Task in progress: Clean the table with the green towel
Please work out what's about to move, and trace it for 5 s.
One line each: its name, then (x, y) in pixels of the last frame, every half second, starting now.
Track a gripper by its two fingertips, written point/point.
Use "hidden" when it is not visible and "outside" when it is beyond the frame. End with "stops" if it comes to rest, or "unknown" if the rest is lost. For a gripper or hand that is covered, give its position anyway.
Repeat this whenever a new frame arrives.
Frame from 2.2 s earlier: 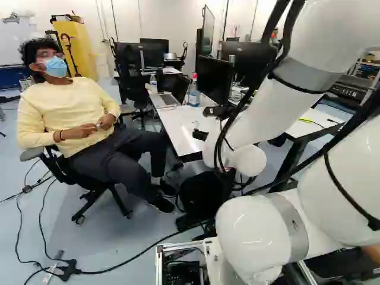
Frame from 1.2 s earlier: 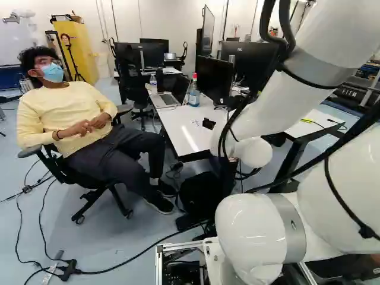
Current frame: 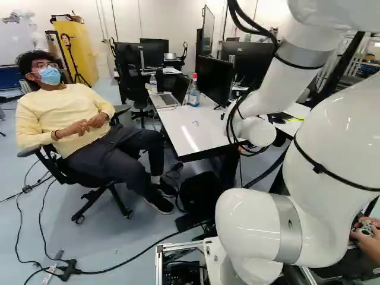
robot's right gripper: (225, 116)/(250, 119) (229, 113)/(254, 116) (230, 114)/(253, 117) (230, 117)/(252, 120) (230, 121)/(253, 125) (231, 123)/(254, 127) (234, 124)/(249, 126) (239, 125)/(243, 125) (239, 122)/(243, 123) (239, 116)/(243, 117) (235, 115)/(239, 116)

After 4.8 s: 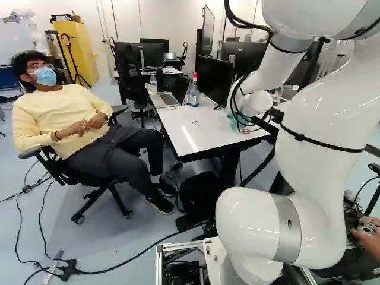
green towel: (239, 121) (233, 119) (227, 117) (220, 115) (213, 114) (211, 115) (211, 117) stops
robot's right gripper: (237, 115)/(241, 115) (232, 114)/(236, 115) (225, 114)/(229, 115) (218, 111)/(222, 112) (211, 109)/(215, 109) (210, 111)/(214, 112) (210, 114)/(213, 114) (209, 116)/(213, 117) (209, 119)/(213, 119) stops

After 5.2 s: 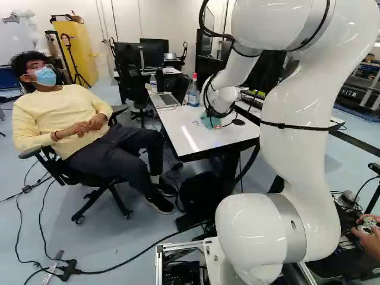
green towel: (211, 119) (204, 117) (197, 117) (196, 119) (198, 121) (201, 123) (201, 120) (199, 118) (194, 121) (195, 123) (200, 123)
robot's right gripper: (209, 120)/(213, 120) (202, 118)/(206, 118) (195, 117)/(198, 117) (189, 120)/(193, 120) (193, 123)/(196, 123) (200, 123)/(204, 123) (201, 119)/(205, 119) (197, 118)/(200, 118) (192, 120)/(195, 121) (194, 124)/(198, 124) (201, 122)/(204, 122)

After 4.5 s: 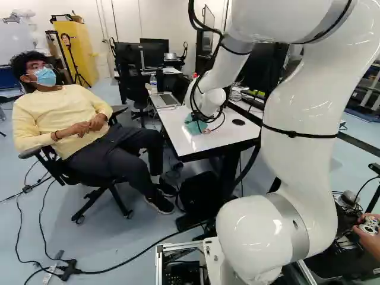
green towel: (195, 123) (200, 123) (203, 121) (205, 119) (202, 122) (203, 122) (205, 121) (207, 120) (209, 119) stops
robot's right gripper: (194, 124)/(198, 124) (201, 122)/(204, 122) (201, 118)/(205, 119) (204, 116)/(208, 116) (200, 120)/(204, 120) (200, 128)/(204, 128) (200, 123)/(205, 123) (206, 118)/(210, 119) (211, 114)/(215, 114) (211, 114)/(214, 115) (210, 117)/(214, 117)

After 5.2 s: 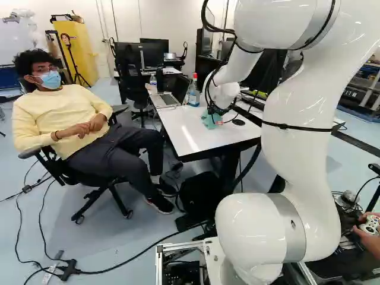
green towel: (211, 119) (211, 119) (211, 119) (211, 119) (210, 119) (205, 116) (201, 118) (201, 121) (202, 121) (205, 119) (204, 117)
robot's right gripper: (210, 117)/(214, 117) (210, 118)/(214, 119) (210, 120)/(214, 121) (210, 121)/(214, 121) (209, 119)/(212, 120) (204, 116)/(207, 116) (199, 118)/(202, 118) (195, 121)/(199, 122) (202, 122)/(206, 122) (206, 119)/(209, 119) (204, 116)/(207, 116)

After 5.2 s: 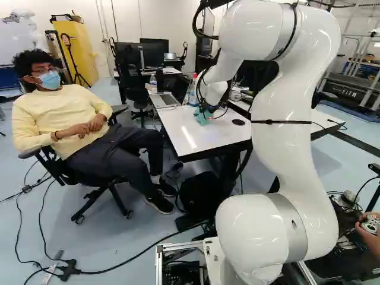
green towel: (203, 116) (196, 117) (196, 119) (201, 121) (204, 120) (204, 120) (204, 120) (207, 120) (209, 120) (217, 119) (225, 117)
robot's right gripper: (201, 115)/(205, 116) (195, 116)/(198, 116) (193, 119)/(197, 120) (200, 121)/(204, 122) (203, 121)/(207, 121) (203, 119)/(207, 119) (202, 119)/(206, 119) (201, 119)/(206, 119) (206, 119)/(210, 119) (214, 114)/(219, 115) (223, 113)/(227, 114)

